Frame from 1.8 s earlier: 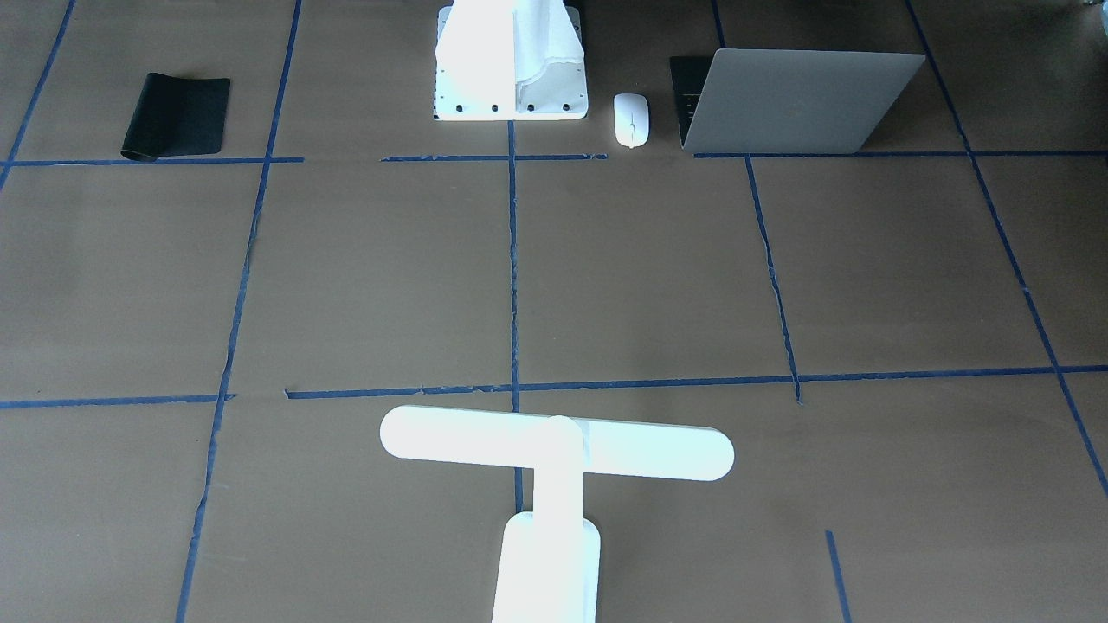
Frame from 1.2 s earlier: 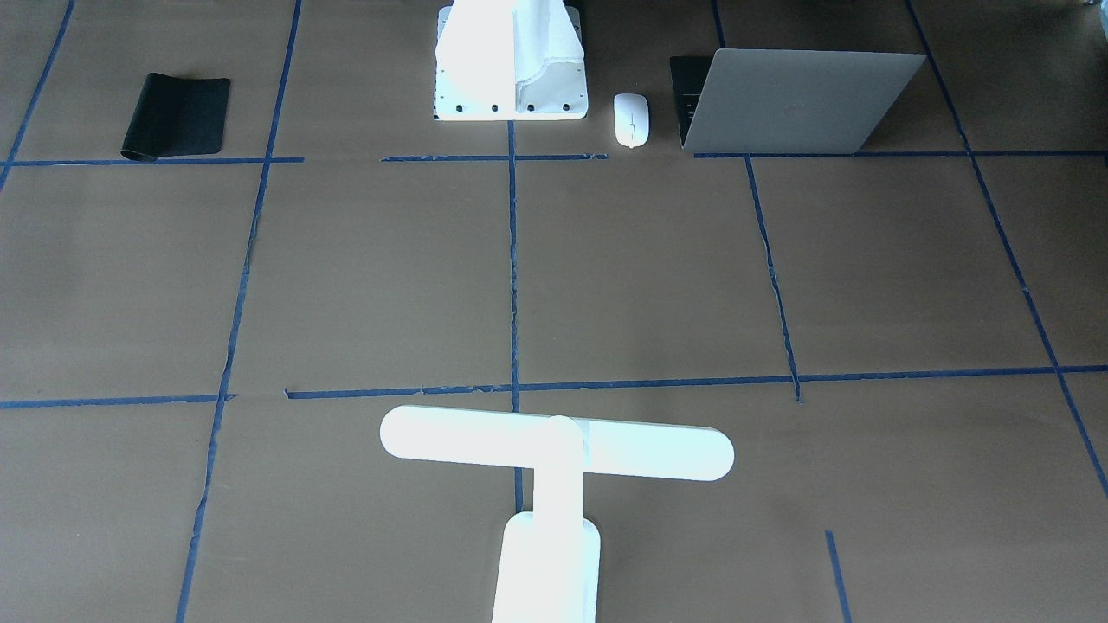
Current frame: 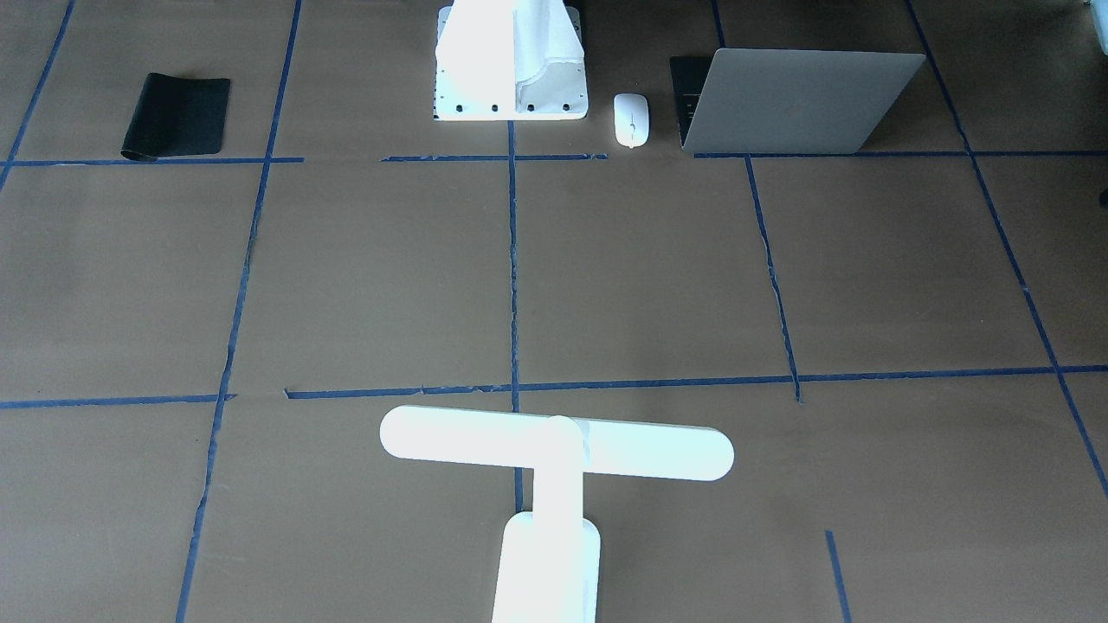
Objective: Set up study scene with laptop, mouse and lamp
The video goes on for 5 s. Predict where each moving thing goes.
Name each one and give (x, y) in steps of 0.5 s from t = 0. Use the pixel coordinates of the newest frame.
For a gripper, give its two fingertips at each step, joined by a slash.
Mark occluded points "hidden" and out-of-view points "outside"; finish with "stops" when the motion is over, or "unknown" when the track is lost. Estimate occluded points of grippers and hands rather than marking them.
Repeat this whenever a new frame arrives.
gray laptop: (789, 100) (789, 100) (789, 100) (789, 100) (789, 100) (789, 100) (789, 102) (794, 110) (809, 129) (788, 168) (749, 217)
robot's left gripper: outside/(1101, 204) (1021, 245)/(957, 202) (918, 185)/(872, 134) (835, 118)/(809, 62) (829, 102)/(813, 47) (819, 96)/(808, 41) (812, 93)/(804, 51) (815, 85)/(813, 75) (854, 98)/(853, 96) (841, 127)/(841, 125) (802, 169)/(801, 166)

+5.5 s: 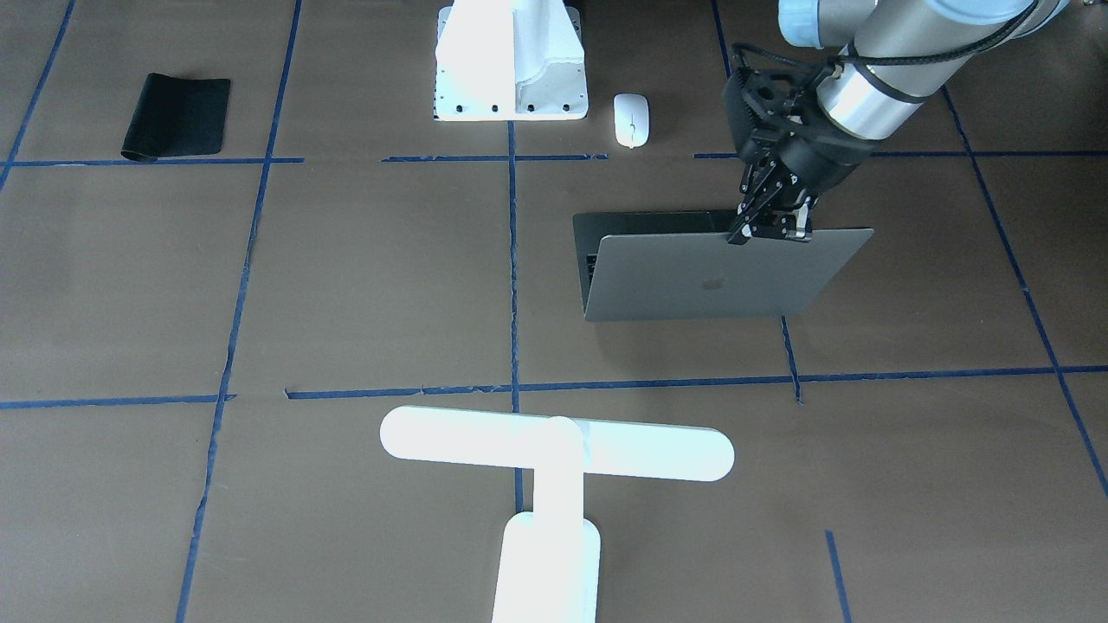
gray laptop: (710, 267) (644, 298) (578, 329) (569, 356) (559, 382) (551, 395) (544, 401) stops
robot's left gripper: (733, 240)/(733, 237) (657, 294)/(656, 292) (573, 336)/(573, 333) (533, 369)/(533, 367) (554, 395)/(553, 392) (563, 416)/(562, 408) (572, 419)/(568, 398) (649, 384)/(640, 355) (745, 343)/(731, 315) (840, 343)/(810, 299) (942, 340)/(882, 287)

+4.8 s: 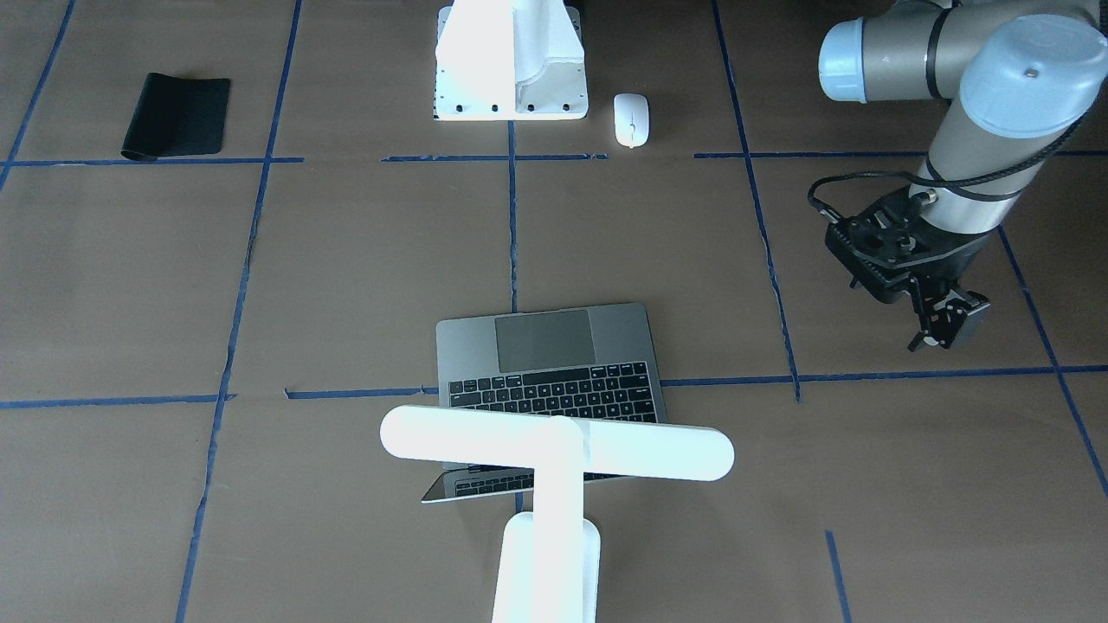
black mouse pad: (178, 116) (178, 116) (178, 116) (178, 116) (178, 116) (178, 116) (178, 116) (178, 116) (181, 120) (190, 131) (199, 143)
robot's left gripper: (909, 343)/(858, 290) (984, 316)/(913, 274) (1030, 263)/(957, 237) (1035, 233)/(962, 215) (1034, 227)/(962, 210) stops
robot's right gripper: outside outside outside outside (50, 145)/outside (120, 122)/(70, 131) (148, 129)/(97, 137) (139, 130)/(88, 137) (157, 131)/(113, 138) (149, 136)/(135, 138) (148, 140)/(147, 140)

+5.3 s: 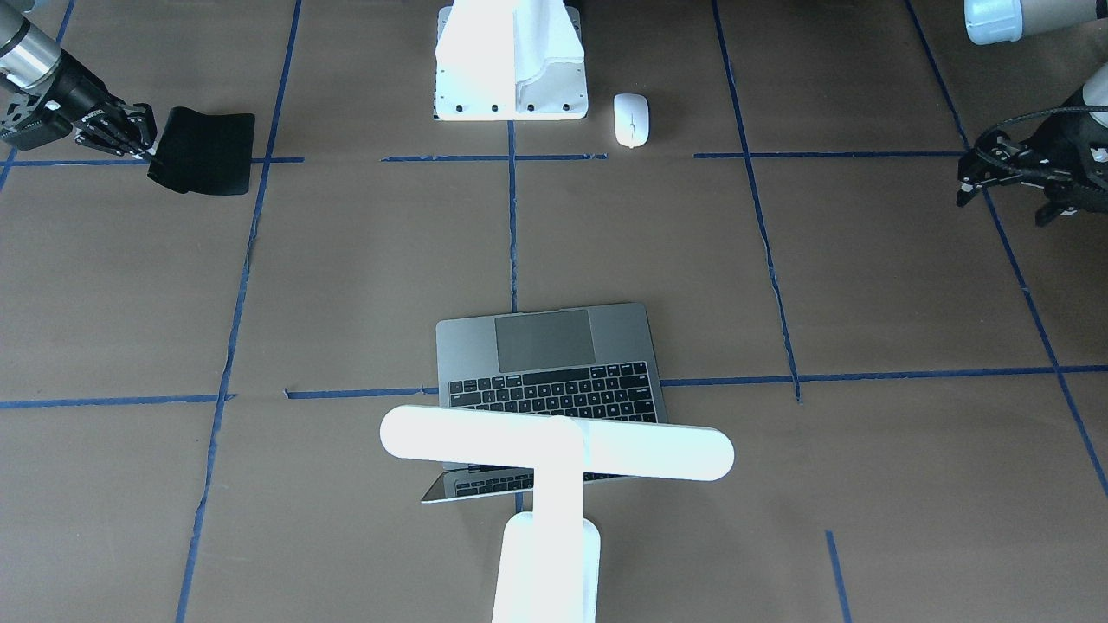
black mouse pad: (204, 151) (255, 201) (303, 251) (331, 296) (349, 336) (368, 377) (372, 391) stops
robot's left gripper: (1034, 219)/(961, 202) (1033, 219)/(960, 202) (1033, 220)/(960, 202) (1033, 220)/(960, 202) (1032, 220)/(959, 202) (1030, 219)/(957, 201) (1026, 220)/(953, 202) (992, 226)/(921, 210) (911, 212)/(845, 198) (817, 177)/(754, 169) (738, 148)/(681, 142)
robot's right gripper: (166, 165)/(165, 165) (214, 216)/(213, 216) (264, 261)/(263, 261) (308, 325)/(307, 325) (325, 385)/(324, 385) (330, 410)/(326, 409) (337, 406)/(304, 406) (288, 385)/(220, 388) (184, 337)/(108, 351) (15, 304)/outside outside

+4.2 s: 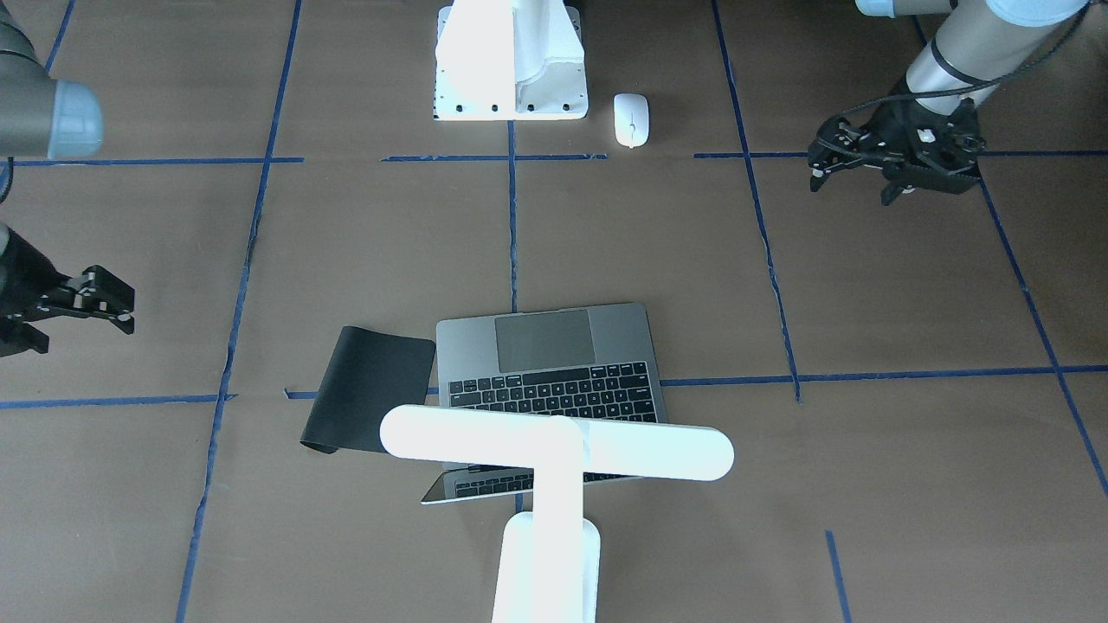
white computer mouse: (632, 119) (632, 119) (632, 119) (632, 119) (632, 119) (632, 119) (632, 119) (629, 119) (625, 118) (616, 125) (594, 147)
robot's left gripper: (880, 200)/(814, 188) (791, 167)/(730, 160) (718, 138)/(663, 133) (678, 108)/(626, 106) (659, 108)/(608, 106) (657, 116)/(608, 115) (654, 119)/(610, 118) (643, 119)/(611, 118) (639, 115)/(605, 113) (634, 121)/(598, 118) (610, 148)/(573, 144)
robot's right gripper: (130, 327)/(52, 345) outside outside stops

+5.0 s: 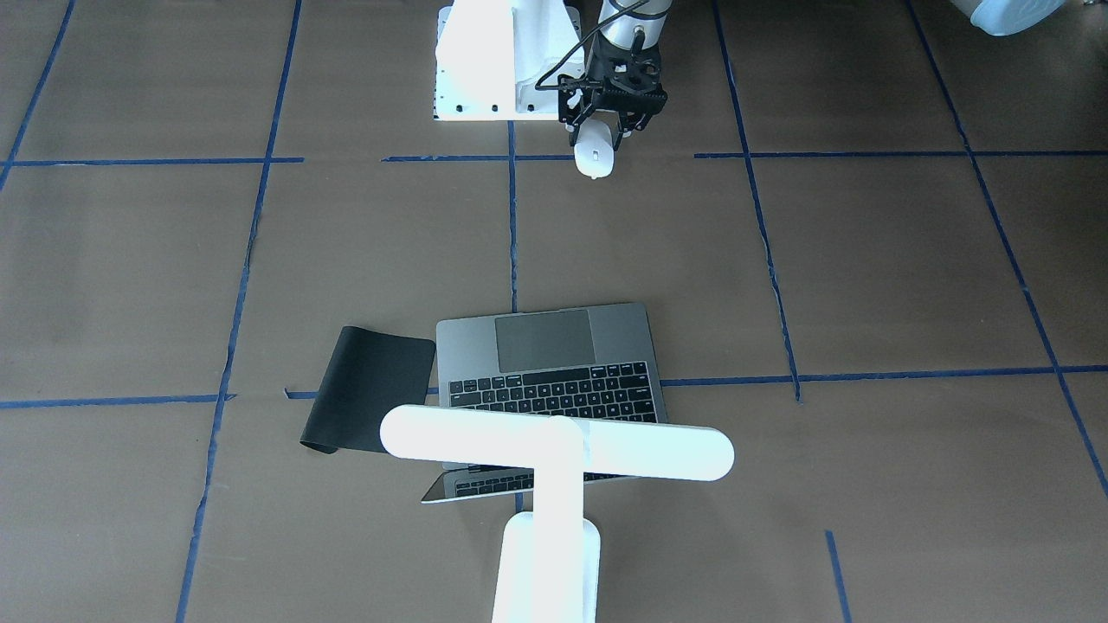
white computer mouse: (594, 147) (543, 199) (493, 251) (444, 296) (399, 326) (355, 356) stops
robot's left gripper: (610, 148)/(573, 144) (577, 187)/(538, 185) (530, 237)/(489, 237) (450, 301)/(406, 304) (389, 344)/(344, 349) (379, 349)/(334, 356) (377, 338)/(315, 348) (365, 329)/(293, 337) (421, 324)/(350, 320) (555, 315)/(491, 295) (700, 290)/(639, 260)

